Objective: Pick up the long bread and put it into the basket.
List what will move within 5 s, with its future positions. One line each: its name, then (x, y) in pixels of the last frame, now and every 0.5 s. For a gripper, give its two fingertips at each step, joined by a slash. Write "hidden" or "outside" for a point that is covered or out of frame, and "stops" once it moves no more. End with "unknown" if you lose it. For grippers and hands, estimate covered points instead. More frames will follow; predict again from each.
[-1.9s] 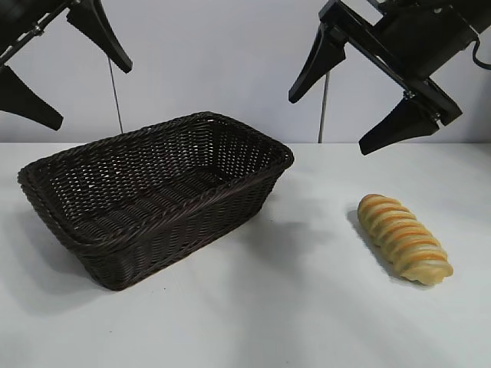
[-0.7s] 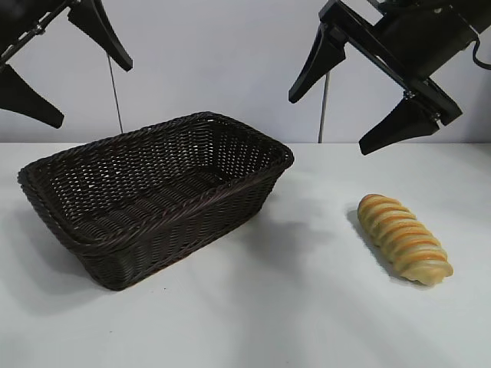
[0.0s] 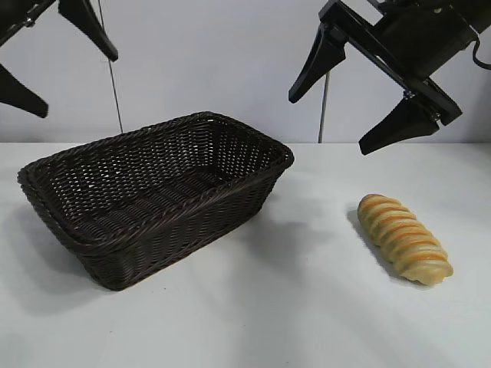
dark wicker basket: (156, 199) (156, 199) (156, 199) (173, 207) (184, 186) (179, 165) (181, 184) (193, 207) (202, 222) stops
left gripper: (116, 58)/(44, 114) (79, 156)/(2, 189) (103, 205)/(15, 248) (86, 217)/(41, 231) (83, 200)/(55, 199) (82, 165)/(53, 162) (94, 166)/(54, 167) (121, 179)/(59, 190) (115, 154)/(42, 168) (66, 85)/(0, 96) outside

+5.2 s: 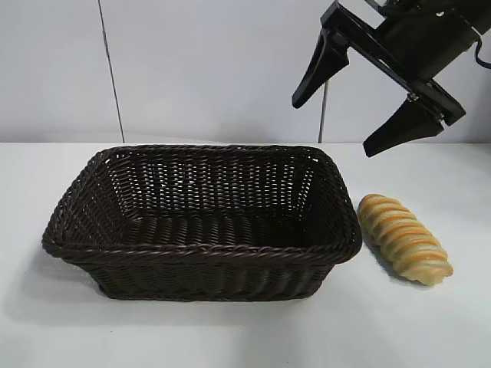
long ridged bread: (404, 239) (404, 239) (404, 239) (404, 239) (404, 239) (404, 239) (404, 239) (404, 239) (411, 217) (420, 183) (430, 148)
right gripper: (295, 106)/(367, 153) (296, 107)/(367, 154) (298, 110)/(371, 156) (299, 111)/(371, 157) (301, 114)/(374, 158) (307, 122)/(382, 161) (343, 156)/(421, 177) (378, 191)/(460, 193) (398, 186)/(467, 182) (410, 160)/(456, 156) (422, 133)/(445, 129)

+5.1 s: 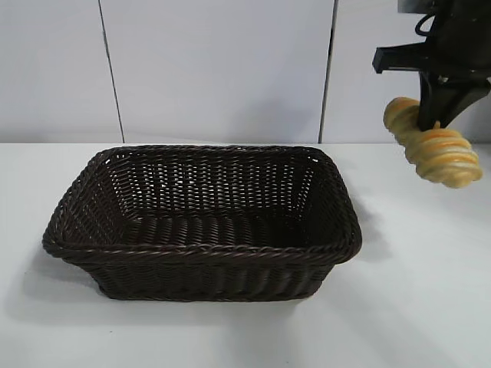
long ridged bread: (432, 143) (356, 127) (264, 124) (230, 179) (220, 220) (217, 225) stops
right gripper: (424, 129)/(443, 125) (347, 113)/(364, 109) (259, 114)/(273, 106) (226, 174)/(238, 164) (200, 191)/(220, 176) outside outside outside outside outside outside

